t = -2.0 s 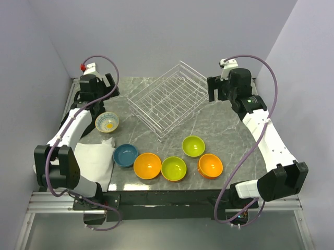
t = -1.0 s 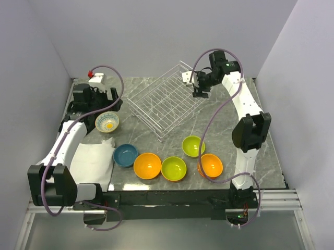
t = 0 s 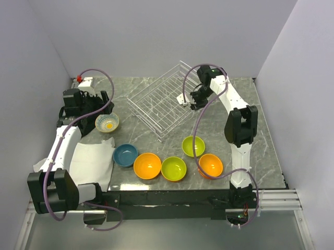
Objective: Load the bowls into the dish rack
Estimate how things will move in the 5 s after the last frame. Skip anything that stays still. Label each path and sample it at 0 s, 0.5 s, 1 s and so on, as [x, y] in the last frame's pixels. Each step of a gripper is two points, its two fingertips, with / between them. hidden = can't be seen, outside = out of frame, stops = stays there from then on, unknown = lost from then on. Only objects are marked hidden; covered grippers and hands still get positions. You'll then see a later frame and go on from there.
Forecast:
white wire dish rack: [170, 100] [173, 101] [186, 101] [204, 91] [202, 93] [193, 97] [189, 99] [186, 100] [186, 100] [190, 97] [190, 97]
robot's left gripper: [97, 104]/[113, 104] [99, 102]/[115, 102] [109, 102]/[123, 103] [112, 101]/[127, 102] [112, 101]/[127, 103] [110, 101]/[125, 103] [108, 102]/[124, 104] [108, 106]/[123, 107] [105, 107]/[120, 108] [105, 109]/[120, 110] [102, 103]/[118, 109]
robot's right gripper: [195, 111]/[193, 107] [196, 111]/[196, 111] [205, 113]/[205, 113] [209, 106]/[209, 106] [205, 109]/[205, 109] [194, 114]/[194, 114] [192, 116]/[192, 116] [190, 118]/[190, 118] [192, 118]/[192, 118] [197, 116]/[195, 113] [198, 115]/[197, 107]

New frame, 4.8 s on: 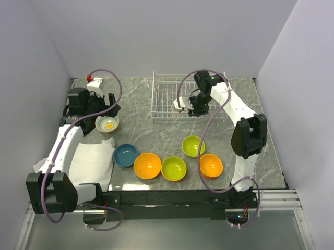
small lime green bowl: [193, 146] [193, 146] [193, 146] [193, 146] [193, 146] [193, 146] [188, 143] [176, 107] [167, 84] [162, 77] [161, 81]
robot's left gripper: [104, 104]/[120, 107] [99, 108]/[115, 113] [88, 108]/[107, 108] [82, 112]/[101, 110] [82, 117]/[102, 115] [82, 116]/[101, 115] [83, 116]/[102, 115] [93, 90]/[111, 94] [115, 90]/[128, 100] [123, 85]/[135, 95] [123, 87]/[135, 96]
robot's right gripper: [197, 117]/[195, 111] [196, 126]/[198, 118] [179, 138]/[185, 135] [178, 139]/[183, 138] [181, 142]/[184, 141] [181, 146]/[183, 145] [180, 146]/[180, 146] [170, 110]/[170, 110] [167, 77]/[167, 77] [164, 76]/[164, 76] [160, 80]/[160, 80]

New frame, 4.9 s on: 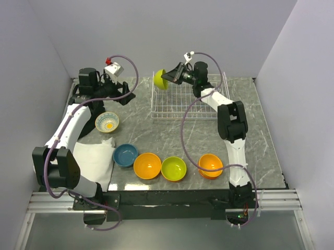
small lime green bowl: [161, 80] [160, 83] [161, 85] [168, 85] [175, 89] [177, 90] stops
robot's left gripper: [123, 86]/[135, 95] [124, 88]/[136, 96] [128, 89]/[140, 98] [131, 88]/[143, 97] [127, 86]/[140, 95] [101, 79]/[119, 87] [77, 98]/[97, 98] [72, 110]/[93, 108] [65, 110]/[86, 107] [56, 111]/[77, 105] [56, 113]/[77, 107]
robot's right gripper: [161, 77]/[161, 77] [160, 83]/[160, 83] [163, 82]/[163, 82] [174, 82]/[174, 83] [182, 83]/[183, 84] [185, 86]/[186, 86] [163, 132]/[163, 128] [164, 154]/[164, 150] [145, 162]/[145, 158] [148, 180]/[147, 175] [151, 182]/[150, 178]

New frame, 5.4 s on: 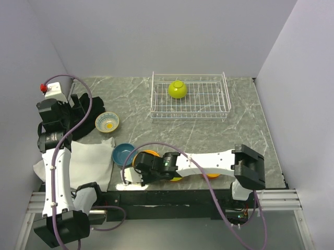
small lime green bowl: [177, 90] [177, 90] [177, 90] [177, 90] [178, 89] [181, 89] [183, 89] [185, 89] [186, 89] hidden hidden
large orange bowl: [147, 163] [155, 130] [164, 97] [169, 78] [170, 81] [172, 83] [173, 84] [175, 84] [178, 84] [185, 87] [185, 87]
robot's left gripper: [58, 112]/[79, 107] [89, 85]/[107, 88] [131, 75]/[144, 84] [145, 69]/[155, 77] [150, 69]/[161, 77] [155, 73]/[165, 81] [157, 74]/[168, 83] [160, 74]/[170, 84] [163, 73]/[173, 83] [169, 75]/[179, 85] [165, 67]/[176, 77]
robot's right gripper: [149, 174]/[149, 174] [157, 109]/[157, 109] [167, 81]/[167, 81] [171, 72]/[171, 72] [174, 76]/[174, 76] [174, 80]/[174, 80] [175, 80]/[175, 80] [177, 80]/[177, 80] [180, 79]/[181, 81] [200, 70]/[208, 74] [201, 75]/[212, 77]

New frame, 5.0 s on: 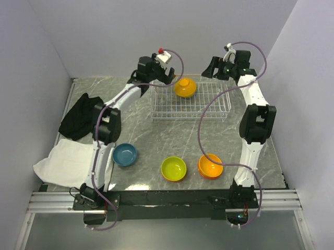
large orange bowl: [185, 87] [185, 87] [185, 87] [187, 87] [193, 87] [203, 87] [209, 87] stops
robot's left gripper: [164, 66]/[175, 76] [129, 56]/[147, 66] [125, 84]/[141, 92] [123, 83]/[139, 90] [125, 84]/[141, 92] [127, 85]/[143, 92] [130, 84]/[145, 91] [112, 81]/[129, 85] [68, 91]/[88, 91] [68, 101]/[89, 100] [68, 100]/[89, 100]
robot's right gripper: [201, 74]/[212, 76] [177, 77]/[177, 77] [169, 91]/[169, 91] [176, 89]/[176, 89] [184, 89]/[184, 89] [194, 89]/[194, 89] [199, 86]/[199, 86] [178, 82]/[191, 75] [167, 109]/[177, 103] [165, 154]/[167, 140] [138, 156]/[134, 144]

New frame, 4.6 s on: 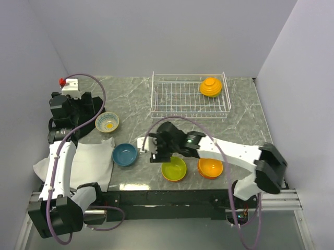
patterned white and yellow bowl: [107, 122] [107, 122] [107, 122] [107, 122] [107, 122] [107, 122] [108, 122] [113, 120] [144, 85] [164, 67] [165, 77]
robot's left gripper: [69, 101]/[90, 101] [64, 97]/[85, 96] [56, 97]/[78, 95] [57, 94]/[79, 93] [57, 95]/[79, 93] [57, 95]/[79, 93] [57, 96]/[80, 94] [58, 95]/[80, 93] [74, 79]/[94, 79] [114, 69]/[129, 75] [134, 72]/[146, 79]
robot's right gripper: [157, 157]/[156, 144] [132, 154]/[130, 141] [107, 135]/[105, 125] [108, 136]/[106, 126] [109, 134]/[108, 129] [110, 132]/[109, 129] [111, 132]/[110, 129] [113, 129]/[113, 129] [131, 76]/[131, 76] [172, 64]/[172, 64] [171, 73]/[171, 73]

